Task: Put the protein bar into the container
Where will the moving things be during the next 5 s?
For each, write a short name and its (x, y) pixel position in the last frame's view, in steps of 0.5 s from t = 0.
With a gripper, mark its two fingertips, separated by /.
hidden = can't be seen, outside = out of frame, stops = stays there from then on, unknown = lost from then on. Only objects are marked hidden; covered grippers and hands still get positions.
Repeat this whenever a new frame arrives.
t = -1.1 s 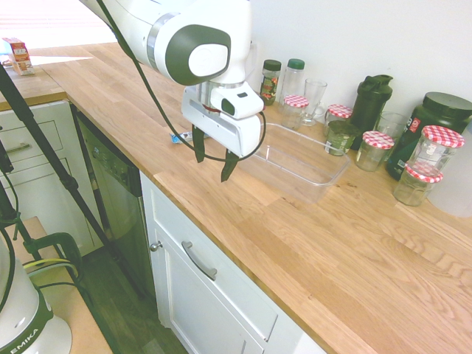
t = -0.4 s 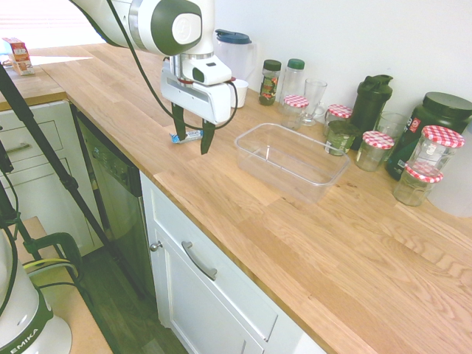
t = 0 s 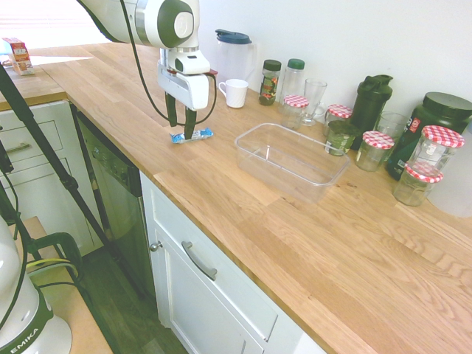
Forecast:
blue and white protein bar: (192, 136) (192, 136) (192, 136) (191, 135) (193, 137) (206, 129) (231, 108) (250, 126) (259, 142) (269, 144) (274, 147)
gripper: (189, 137)/(175, 125) (193, 134)/(182, 123) (198, 139)/(187, 127) (197, 137)/(187, 126) (203, 138)/(195, 130) (213, 138)/(210, 136) (244, 103)/(241, 101) (263, 129)/(261, 127) (268, 145)/(266, 143) (279, 146)/(276, 144) (284, 151)/(281, 148)

